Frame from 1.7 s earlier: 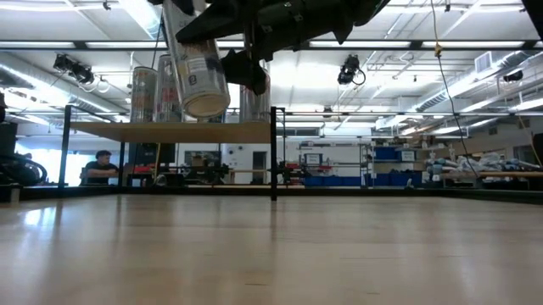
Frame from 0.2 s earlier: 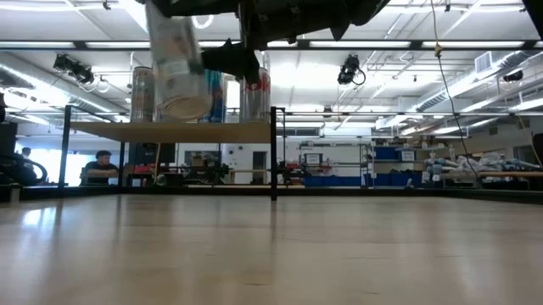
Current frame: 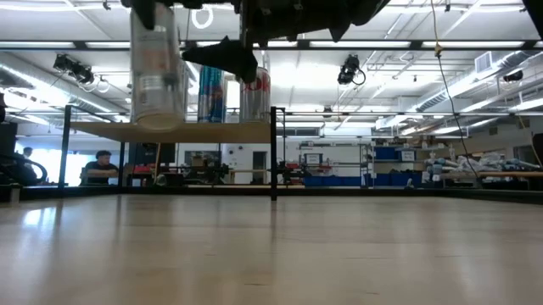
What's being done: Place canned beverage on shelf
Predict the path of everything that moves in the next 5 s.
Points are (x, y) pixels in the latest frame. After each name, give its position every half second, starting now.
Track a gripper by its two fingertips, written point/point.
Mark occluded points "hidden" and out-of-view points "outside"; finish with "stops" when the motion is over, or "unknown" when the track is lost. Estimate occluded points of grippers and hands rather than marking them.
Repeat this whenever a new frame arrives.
silver Celsius can with yellow-orange print: (156, 66) (128, 69) (124, 68) (137, 68) (133, 78) (129, 84) stops
robot's left gripper: (163, 58)/(151, 26) (130, 70)/(118, 48) (134, 57)/(126, 40) (139, 59)/(136, 47) (129, 66)/(130, 58) (131, 73)/(134, 66) (129, 74)/(133, 66) (125, 74)/(128, 69) (131, 55)/(137, 51) (130, 42)/(146, 36) (130, 41)/(152, 32)
robot's right gripper: (176, 0)/(186, 57) outside/(182, 40) outside/(184, 44) outside/(189, 57) outside/(189, 58) outside/(189, 59) stops

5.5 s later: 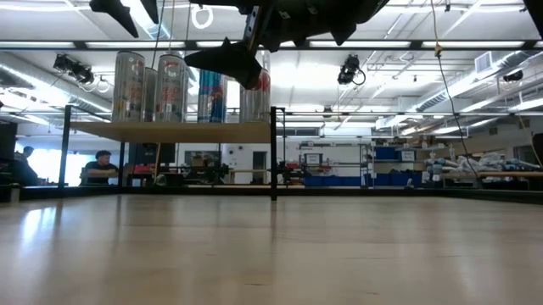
robot's left gripper: (137, 37)/(157, 24) (130, 40)/(152, 33) (118, 57)/(140, 53) (118, 58)/(139, 55) (118, 60)/(136, 56) (121, 62)/(137, 58) (129, 63)/(137, 57) (133, 63)/(133, 56) (130, 63)/(130, 59) (122, 56)/(126, 52) (123, 47)/(132, 41)

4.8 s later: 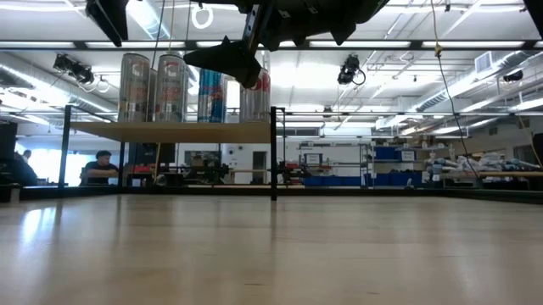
robot's left gripper: (120, 47)/(126, 41) (135, 49)/(148, 42) (127, 55)/(150, 51) (122, 60)/(146, 58) (128, 61)/(149, 58) (124, 58)/(146, 56) (128, 30)/(148, 24) outside outside outside outside
robot's right gripper: outside/(190, 60) outside/(187, 55) outside/(187, 55) outside/(186, 52) outside/(184, 47) outside/(184, 47) outside/(195, 29) outside outside outside outside

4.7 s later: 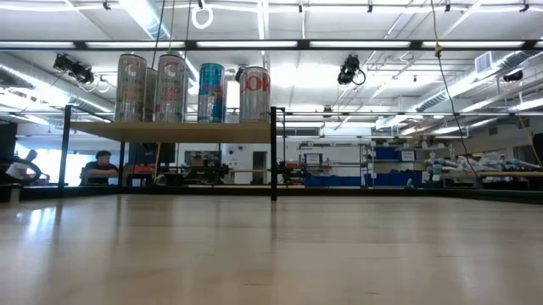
robot's left gripper: outside outside (68, 17)/outside (80, 28)/(86, 5) (78, 28)/(85, 6) (78, 29)/(86, 9) (78, 29)/(88, 9) outside (94, 47)/(111, 35) (121, 89)/(135, 77) (131, 96)/(143, 88)
robot's right gripper: outside outside outside outside/(437, 3) (469, 23)/(423, 56) (460, 66)/(419, 91) (460, 70)/(420, 95) (460, 68)/(420, 94) (459, 69)/(419, 94) stops

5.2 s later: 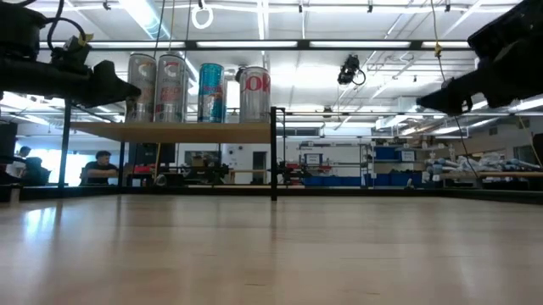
silver Celsius can with yellow-orange print: (141, 89) (143, 89) (145, 89) (152, 88) (157, 87) stops
silver Celsius can with red-peach print: (171, 89) (171, 89) (173, 89) (179, 90) (184, 90) stops
robot's left gripper: (128, 104)/(142, 98) (132, 106)/(144, 102) (134, 91)/(145, 90) (141, 84)/(150, 82) (150, 76)/(152, 72) (150, 75)/(152, 71) (151, 74)/(152, 69) (151, 74)/(152, 69) (151, 76)/(151, 65) (141, 36)/(140, 21) (155, 26)/(162, 15)
robot's right gripper: (450, 84)/(417, 102) (448, 98)/(418, 113) (447, 95)/(417, 110) (438, 90)/(412, 106) (433, 91)/(410, 106) stops

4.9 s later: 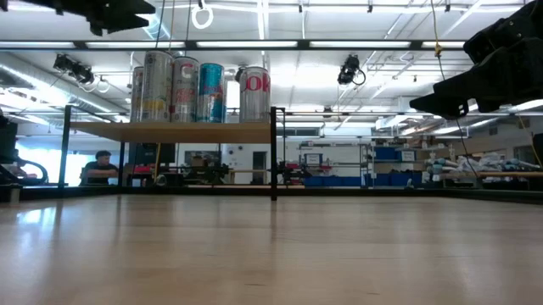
robot's left gripper: (150, 24)/(155, 12) (158, 32)/(168, 26) (159, 40)/(172, 32) (158, 41)/(171, 34) (153, 35)/(165, 28) (157, 44)/(170, 35) (155, 50)/(169, 40) (155, 63)/(170, 54) (153, 67)/(168, 60) (151, 69)/(163, 64) (148, 70)/(157, 66)

